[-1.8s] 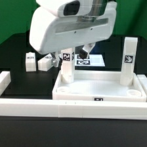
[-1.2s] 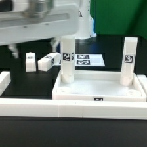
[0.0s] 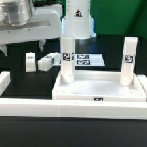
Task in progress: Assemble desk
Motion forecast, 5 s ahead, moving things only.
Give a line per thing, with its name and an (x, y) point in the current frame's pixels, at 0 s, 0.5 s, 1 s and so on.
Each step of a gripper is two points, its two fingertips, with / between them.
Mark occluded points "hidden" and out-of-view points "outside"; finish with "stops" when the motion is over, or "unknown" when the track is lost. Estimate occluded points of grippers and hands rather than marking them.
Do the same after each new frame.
gripper: (11, 54)/(36, 51) (9, 49)/(32, 51) (6, 49)/(28, 50) (12, 59)/(32, 61) (16, 59)/(36, 61) (18, 58)/(38, 59) (19, 62)/(39, 63) (15, 61)/(36, 62) (21, 61)/(41, 63) (22, 63)/(42, 65) (24, 65)/(43, 67)

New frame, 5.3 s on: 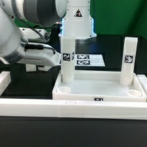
white desk leg: (31, 62) (31, 62) (31, 62) (31, 62) (31, 62) (31, 62) (32, 62) (32, 62) (31, 62) (26, 61) (25, 61)
white desk top with legs: (99, 85) (99, 85) (102, 87) stops
gripper: (20, 64)/(40, 66) (19, 64)/(39, 66) (23, 65)/(43, 68) (23, 67)/(43, 69) (24, 65)/(44, 67) (24, 66)/(44, 68) (26, 66)/(45, 68) (21, 65)/(40, 66) (19, 64)/(38, 66) (9, 65)/(28, 65) (7, 64)/(26, 64)

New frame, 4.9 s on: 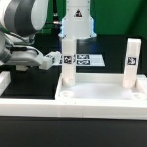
white desk leg: (25, 61) (23, 60) (22, 60) stops
gripper: (9, 65)/(28, 65) (3, 62)/(21, 62) (6, 55)/(25, 56) (6, 52)/(25, 53) (9, 51)/(28, 53) (18, 53)/(38, 54) (19, 53)/(38, 55) (27, 51)/(45, 54) (29, 57)/(47, 60) (29, 58)/(48, 61) (30, 59)/(49, 60)

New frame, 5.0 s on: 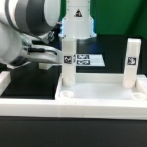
white desk leg: (49, 60) (50, 60) (50, 60) (49, 60) (45, 53) (41, 46) (38, 41) (35, 43) (32, 45) (29, 49) (30, 51)
gripper: (30, 59)/(49, 60) (36, 62)/(54, 63) (38, 62)/(52, 63) (40, 62)/(48, 63) (34, 52)/(42, 52) (32, 47)/(41, 47) (29, 38)/(38, 38) (25, 43)/(35, 43) (19, 42)/(30, 42) (19, 37)/(30, 37) (21, 37)/(33, 37)

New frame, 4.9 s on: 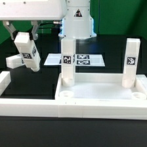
white desk leg: (28, 51) (39, 51) (51, 54) (61, 56) (96, 56) (116, 59) (123, 62) (136, 62) (141, 62) (144, 67) (144, 68)
gripper: (19, 39)/(30, 39) (31, 36)/(44, 36) (35, 33)/(50, 34) (55, 34)/(70, 34) (93, 33)/(109, 33) (106, 37)/(122, 36) (119, 39)/(134, 39) (128, 40)/(143, 40) (136, 41)/outside (138, 44)/outside (139, 46)/outside

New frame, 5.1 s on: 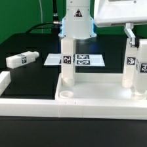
white desk leg: (144, 68) (144, 65) (144, 68) (143, 71) (143, 72) stops
gripper: (139, 46)/outside (139, 43)/outside (137, 48)/outside (137, 52)/outside (134, 52)/outside (128, 47)/outside (130, 41)/outside (128, 47)/outside (124, 48)/outside (127, 53)/outside (138, 55)/outside

